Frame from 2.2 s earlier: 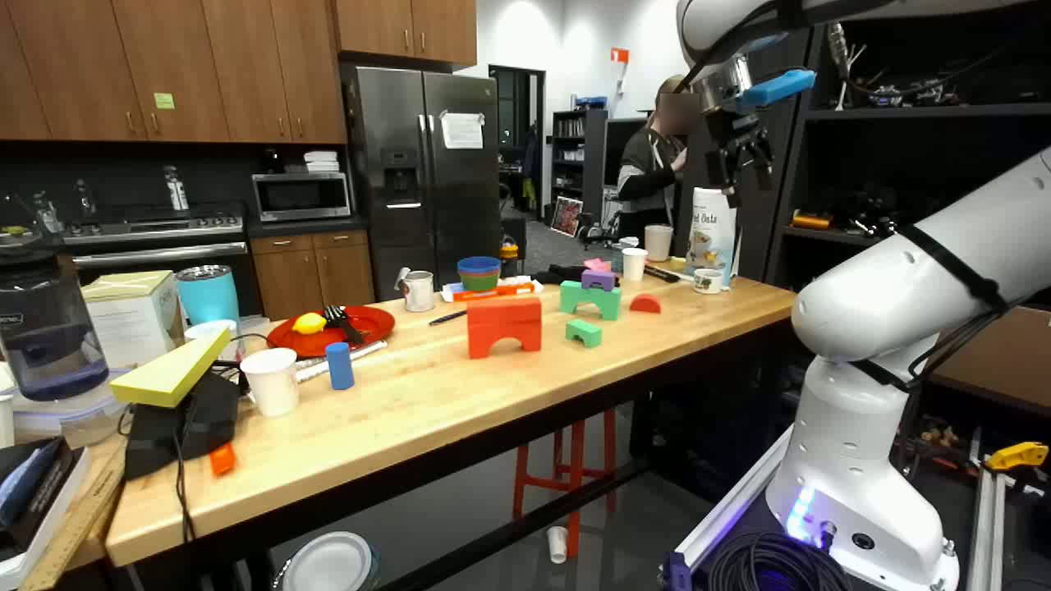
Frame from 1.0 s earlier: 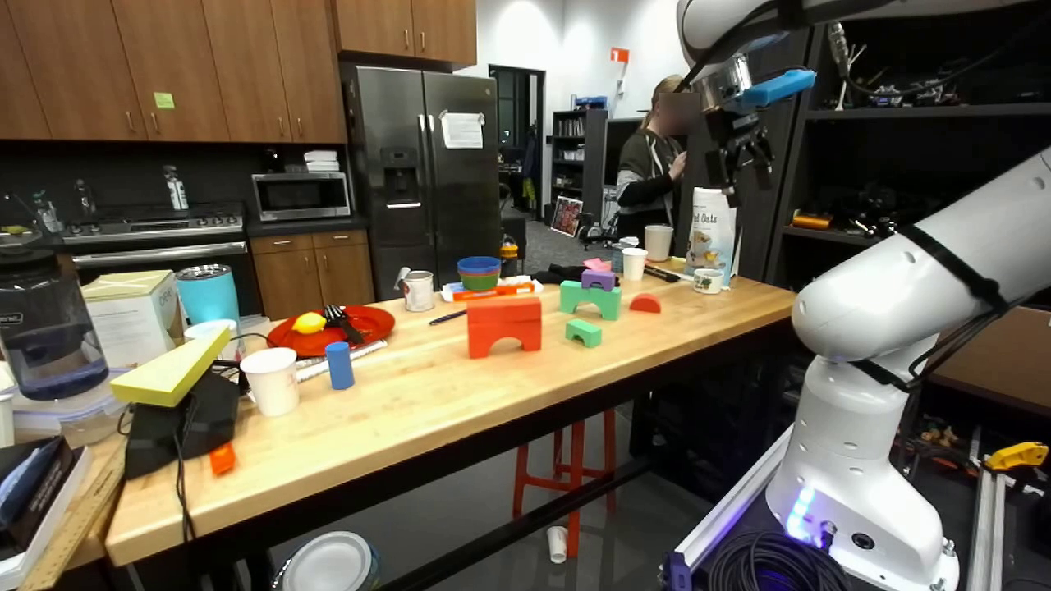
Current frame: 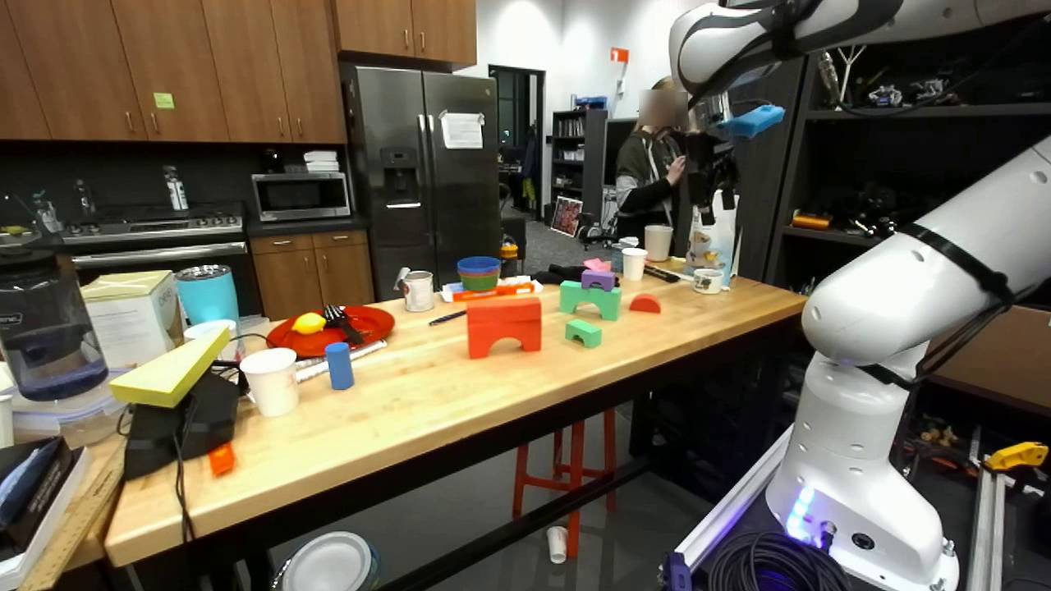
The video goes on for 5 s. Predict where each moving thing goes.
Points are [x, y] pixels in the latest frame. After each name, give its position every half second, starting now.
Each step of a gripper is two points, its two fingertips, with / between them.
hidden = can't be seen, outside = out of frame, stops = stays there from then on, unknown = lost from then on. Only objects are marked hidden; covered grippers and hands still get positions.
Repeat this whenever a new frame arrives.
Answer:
gripper: [728, 211]/[709, 226] [715, 244]/[697, 255] [681, 258]/[662, 270] [664, 274]/[645, 287] [649, 292]/[624, 296] [638, 294]/[610, 292] [646, 285]/[621, 289] [641, 274]/[615, 279] [625, 264]/[599, 266] [625, 280]/[599, 281] [599, 295]/[574, 290]

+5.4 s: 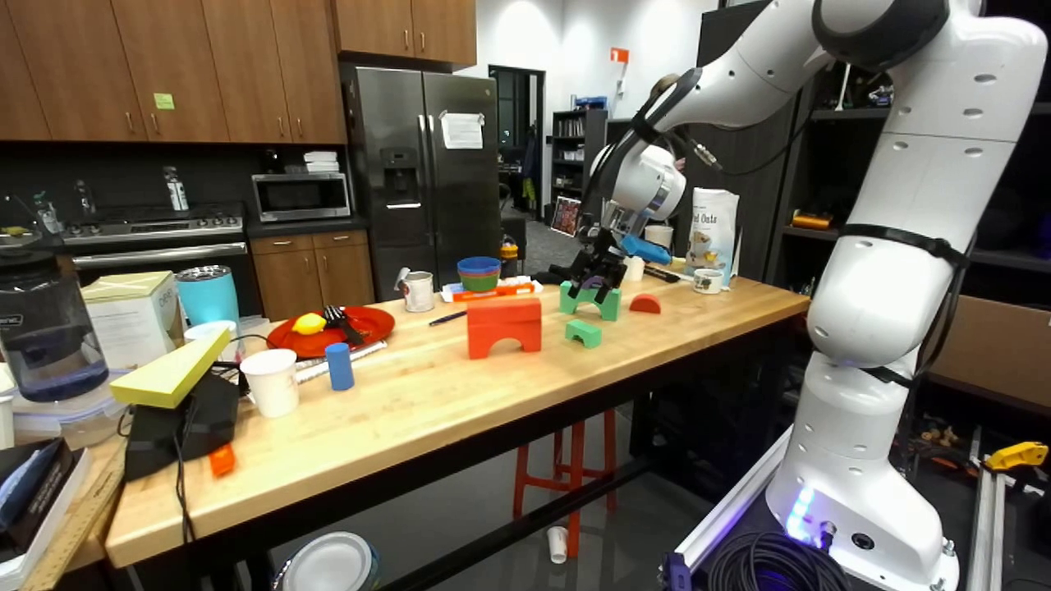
gripper: [596, 303]/[572, 299] [592, 316]/[568, 311] [591, 323]/[568, 319] [592, 326]/[570, 324] [584, 328]/[576, 327] [581, 328]/[578, 327] [588, 326]/[573, 325] [591, 322]/[568, 322] [587, 317]/[565, 318] [587, 322]/[566, 323] [589, 327]/[567, 328]

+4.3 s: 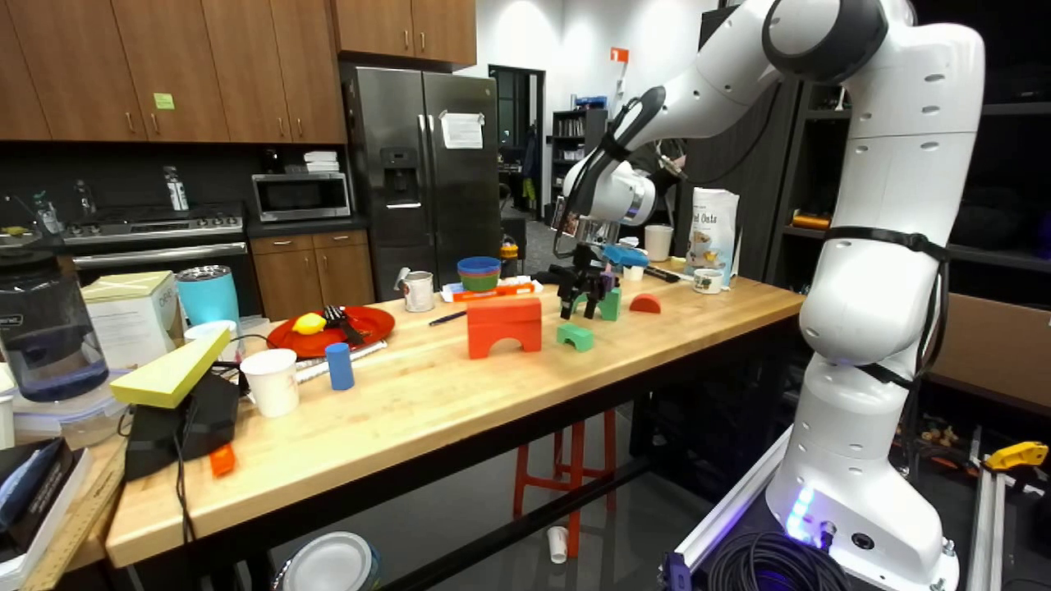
small green arch block: [575, 337] [575, 337] [575, 337] [576, 335] [586, 321] [597, 300] [608, 280] [617, 259] [625, 244] [629, 239] [633, 235]
gripper: [587, 320]/[566, 320] [588, 326]/[567, 327] [589, 331]/[569, 332] [586, 335]/[576, 336] [594, 324]/[585, 326] [609, 289]/[600, 292] [615, 278]/[606, 282] [626, 260]/[616, 264] [635, 240]/[626, 245] [645, 232]/[638, 238] [645, 233]/[638, 239]

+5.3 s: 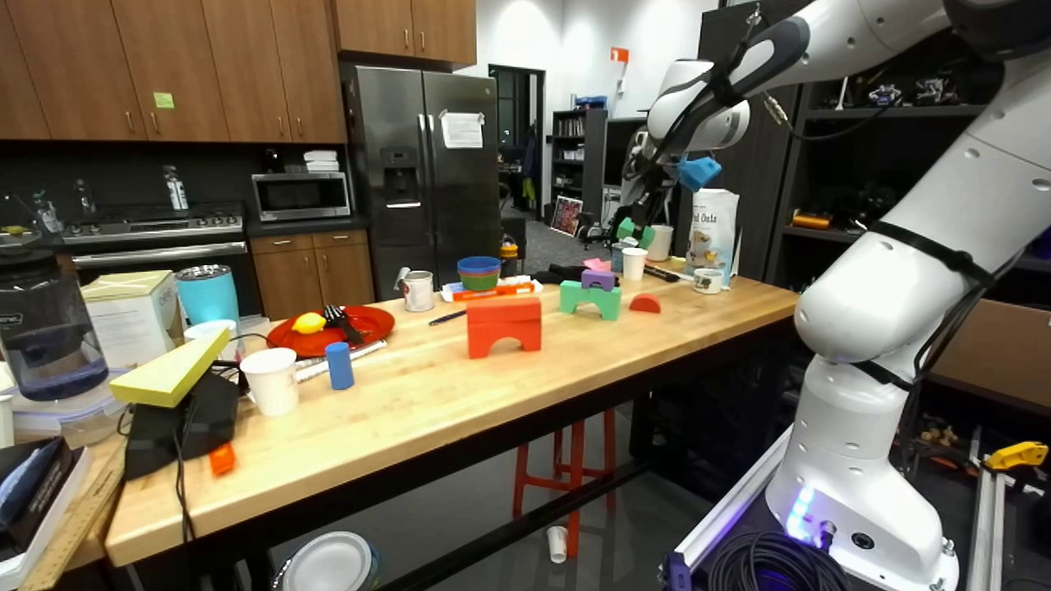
small green arch block: [636, 233] [642, 241] [647, 242] [636, 241] [628, 246] [621, 245] [615, 243] [612, 246] stops
gripper: [643, 234]/[636, 239] [651, 245]/[647, 250] [655, 242]/[652, 248] [643, 240]/[640, 244] [634, 247]/[632, 252] [627, 246]/[625, 249] [618, 247]/[617, 248] [621, 258]/[620, 259] [615, 256]/[614, 257] stops

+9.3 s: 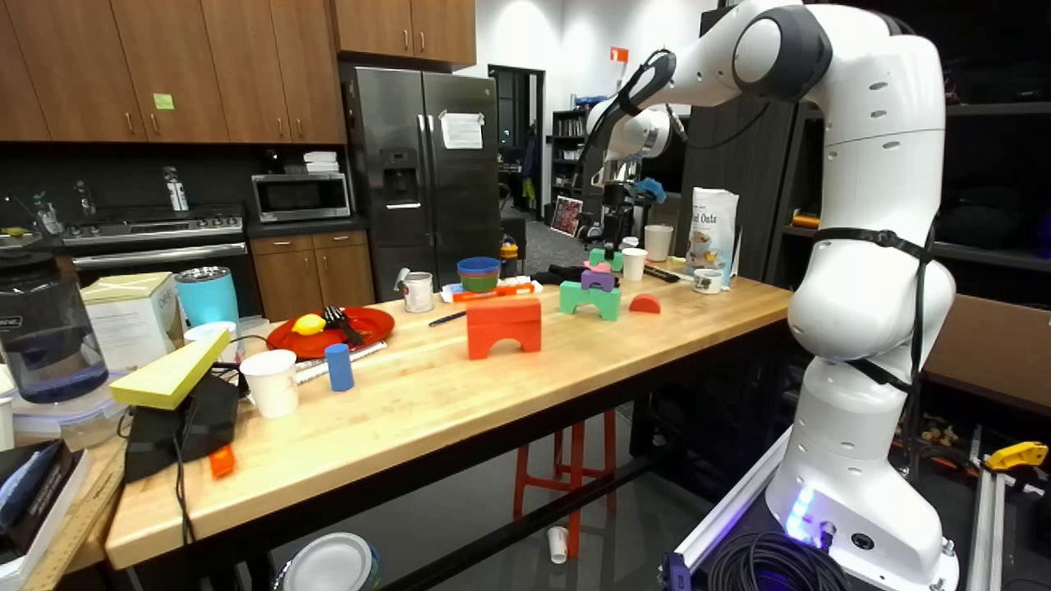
gripper: [613, 260]/[609, 260] [611, 260]/[608, 259] [610, 262]/[607, 261] [610, 262]/[606, 262] [612, 258]/[606, 257] [619, 247]/[613, 249] [632, 238]/[624, 242] [646, 251]/[635, 259] [658, 254]/[645, 266] stops

